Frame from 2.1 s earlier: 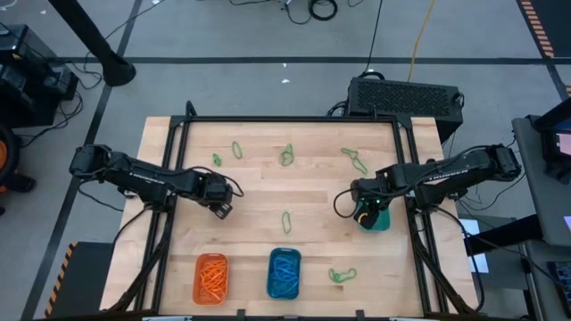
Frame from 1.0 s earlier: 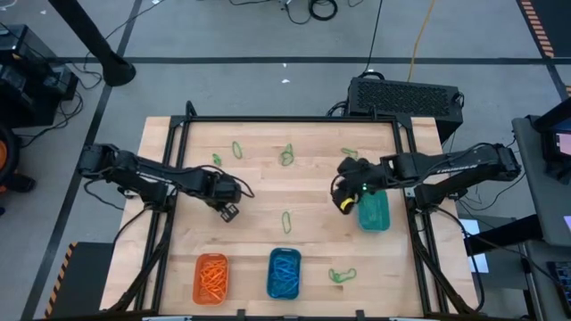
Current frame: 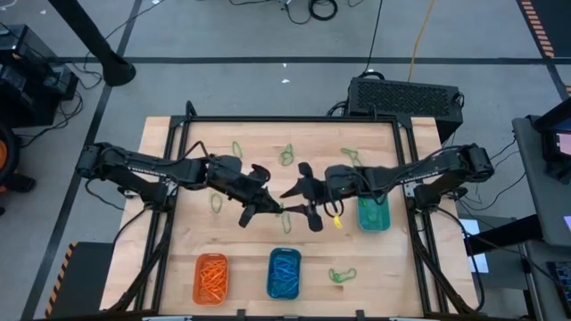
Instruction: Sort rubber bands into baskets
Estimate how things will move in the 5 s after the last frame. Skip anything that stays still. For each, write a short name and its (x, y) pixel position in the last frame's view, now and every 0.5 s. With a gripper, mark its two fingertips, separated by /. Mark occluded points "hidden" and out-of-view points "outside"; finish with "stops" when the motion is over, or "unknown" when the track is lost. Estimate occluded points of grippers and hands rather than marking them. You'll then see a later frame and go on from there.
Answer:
green rubber band: (281, 208) (281, 207) (281, 207) hidden hidden hidden hidden hidden hidden hidden (369, 212)
small twisted green rubber band: hidden hidden hidden hidden (217, 160) (217, 160) (217, 160) hidden hidden hidden (258, 166)
robot's left gripper: (283, 211)/(283, 211) (283, 210)/(283, 211) (284, 207)/(284, 209) (268, 190)/(270, 197) (242, 154)/(248, 160) (222, 139)/(230, 143) (211, 155)/(218, 159) (212, 160)/(219, 163) (216, 164)/(222, 167) (225, 166)/(225, 166) (256, 171)/(256, 171)
robot's right gripper: (282, 208)/(281, 197) (281, 208)/(279, 199) (280, 203)/(280, 203) (306, 200)/(306, 200) (364, 196)/(364, 196) (377, 207)/(377, 207) (372, 209)/(375, 206) (371, 214)/(377, 208) (353, 199)/(358, 193) (343, 188)/(348, 181) (310, 178)/(312, 170)

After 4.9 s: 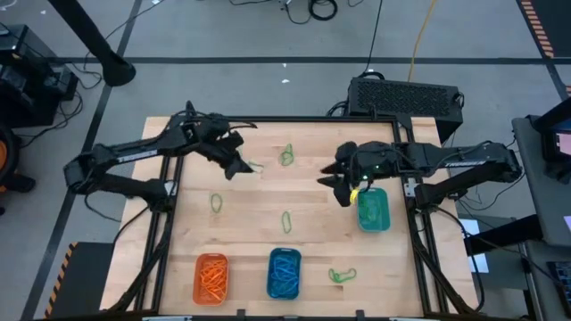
small twisted green rubber band: (256, 165) (265, 169) (273, 173) (278, 176) (284, 179) hidden hidden hidden hidden hidden hidden
robot's left gripper: (251, 172)/(251, 172) (268, 177)/(268, 177) (269, 178)/(269, 178) (269, 179)/(269, 179) (268, 184)/(268, 188) (266, 179)/(268, 185) (281, 177)/(284, 182) (285, 147)/(290, 152) (282, 146)/(288, 151) (282, 146)/(287, 151) (282, 147)/(283, 148)
robot's right gripper: (318, 181)/(321, 174) (281, 180)/(283, 170) (273, 187)/(275, 178) (268, 186)/(269, 180) (277, 185)/(277, 185) (333, 188)/(333, 188) (364, 207)/(364, 207) (370, 211)/(370, 211) (370, 211)/(370, 210) (368, 211)/(372, 207) (359, 210)/(363, 205)

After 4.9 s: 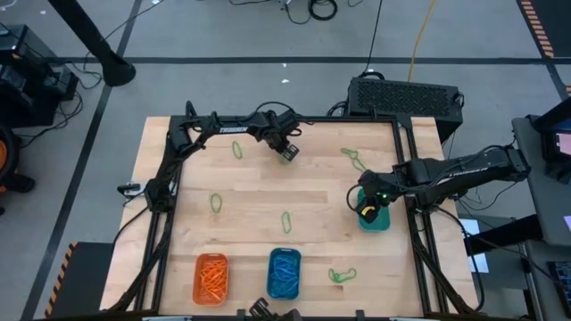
green rubber band: (285, 155) (285, 156) (300, 174) (300, 183) (301, 192) (314, 194) hidden hidden hidden hidden (375, 216)
robot's left gripper: (281, 147)/(283, 147) (285, 145)/(285, 145) (298, 166)/(298, 166) (304, 186)/(304, 186) (303, 186)/(303, 186) (296, 187)/(296, 193) (266, 177)/(267, 185) (256, 174)/(259, 181) (245, 164)/(249, 171) (232, 157)/(236, 163) (239, 165)/(243, 171)
robot's right gripper: (361, 210)/(365, 205) (350, 210)/(353, 205) (324, 190)/(325, 184) (311, 185)/(313, 179) (306, 194)/(308, 189) (312, 192)/(312, 192) (362, 210)/(362, 210) (376, 201)/(376, 201) (376, 205)/(378, 203) (374, 208)/(378, 204) (357, 172)/(362, 169)

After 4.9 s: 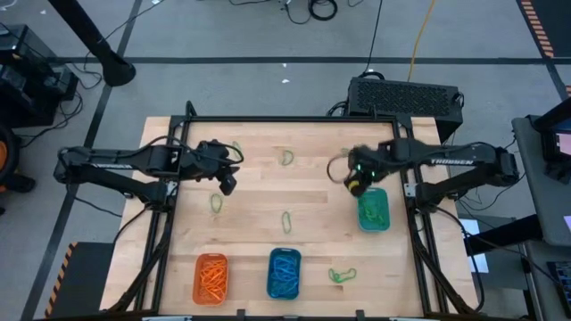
green rubber band: hidden (360, 165) (360, 165) (360, 165) hidden hidden hidden hidden hidden hidden (373, 209)
robot's left gripper: (234, 162)/(239, 168) (248, 177)/(252, 182) (248, 182)/(251, 187) (247, 179)/(251, 184) (247, 175)/(251, 180) (248, 168)/(252, 174) (256, 182)/(259, 188) (256, 200)/(259, 206) (266, 200)/(267, 207) stops
robot's right gripper: (359, 182)/(363, 178) (354, 155)/(361, 150) (350, 163)/(360, 154) (353, 168)/(358, 165) (355, 158)/(355, 158) (364, 186)/(364, 186) (374, 204)/(374, 204) (375, 206)/(378, 205) (346, 221)/(350, 217) (346, 267)/(344, 261) (350, 276)/(348, 269)

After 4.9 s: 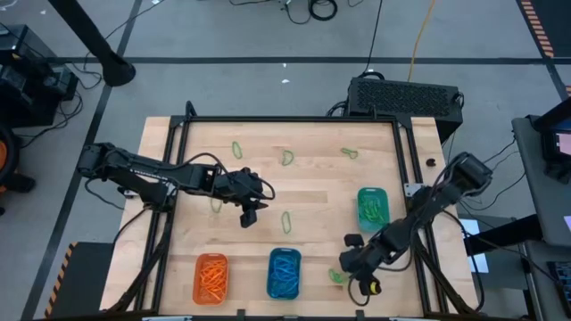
green rubber band: (347, 275) (349, 275) (351, 275) (349, 276) (349, 276) hidden hidden hidden hidden hidden (375, 212)
robot's left gripper: (267, 198)/(268, 206) (267, 198)/(268, 206) (267, 197)/(268, 204) (267, 197)/(268, 204) (267, 197)/(268, 204) (266, 197)/(268, 204) (267, 195)/(268, 203) (267, 195)/(268, 203) (268, 195)/(269, 202) (266, 195)/(268, 203) (225, 178)/(230, 183)
robot's right gripper: (350, 277)/(348, 270) (350, 282)/(348, 275) (355, 269)/(355, 269) (359, 254)/(359, 254) (356, 275)/(355, 269) (352, 280)/(351, 272) (356, 265)/(356, 265) (353, 238)/(353, 238) (373, 210)/(373, 209) (376, 204)/(378, 201) (348, 204)/(350, 201)

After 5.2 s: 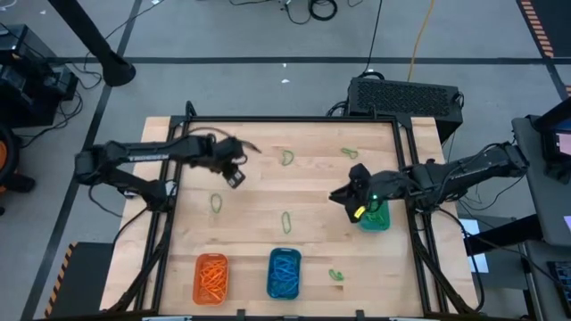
green rubber band: hidden hidden hidden hidden (271, 174) (280, 193) (285, 195) (287, 199) (289, 202) hidden hidden
robot's left gripper: (230, 166)/(235, 171) (237, 157)/(242, 160) (239, 156)/(244, 160) (240, 154)/(240, 154) (269, 175)/(269, 175) (280, 198)/(280, 198) (283, 201)/(283, 201) (284, 203)/(284, 203) (283, 201)/(283, 205) (248, 195)/(251, 201) (218, 192)/(222, 198)
robot's right gripper: (330, 199)/(332, 195) (326, 196)/(327, 193) (327, 196)/(328, 193) (327, 191)/(328, 188) (320, 191)/(322, 186) (294, 199)/(295, 183) (284, 206)/(284, 190) (282, 204)/(282, 198) (295, 198)/(295, 198) (351, 203)/(351, 203) (370, 212)/(370, 212)

